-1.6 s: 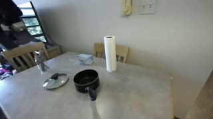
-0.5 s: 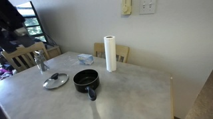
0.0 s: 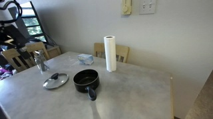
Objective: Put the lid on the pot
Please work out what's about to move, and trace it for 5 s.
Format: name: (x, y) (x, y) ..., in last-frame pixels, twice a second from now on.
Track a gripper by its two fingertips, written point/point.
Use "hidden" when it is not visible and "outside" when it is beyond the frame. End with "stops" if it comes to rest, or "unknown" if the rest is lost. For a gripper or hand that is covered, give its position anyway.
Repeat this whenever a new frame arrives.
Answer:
gripper: (28, 57)/(6, 64) (26, 56)/(3, 63) (19, 69)/outside (22, 71)/outside (27, 71)/(6, 74) (40, 70)/(25, 70) (40, 71)/(26, 71) (46, 71)/(33, 71) (58, 72)/(47, 72) (58, 72)/(47, 72) (63, 75)/(52, 76)

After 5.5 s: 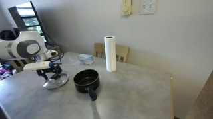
glass lid with black knob: (56, 81) (56, 81) (56, 81) (56, 81) (55, 81) (54, 78) (50, 70) (56, 64) (75, 60) (83, 64) (85, 71)
gripper: (59, 77)/(47, 79) (61, 75)/(49, 77) (61, 77)/(51, 78) (59, 78)/(50, 77) (57, 78)/(53, 78) (56, 76)/(51, 76) (52, 66)/(47, 67) (59, 60)/(53, 62) (78, 55)/(73, 57) (87, 60)/(81, 61) (88, 68)/(83, 69)

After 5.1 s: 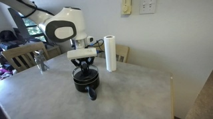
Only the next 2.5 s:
glass lid with black knob: (85, 72) (87, 73) (89, 75) stops
gripper: (88, 69)/(83, 70) (90, 70)/(84, 71) (92, 72)/(86, 73) (93, 71)/(84, 73) (92, 60)/(79, 64) (89, 56)/(76, 60)

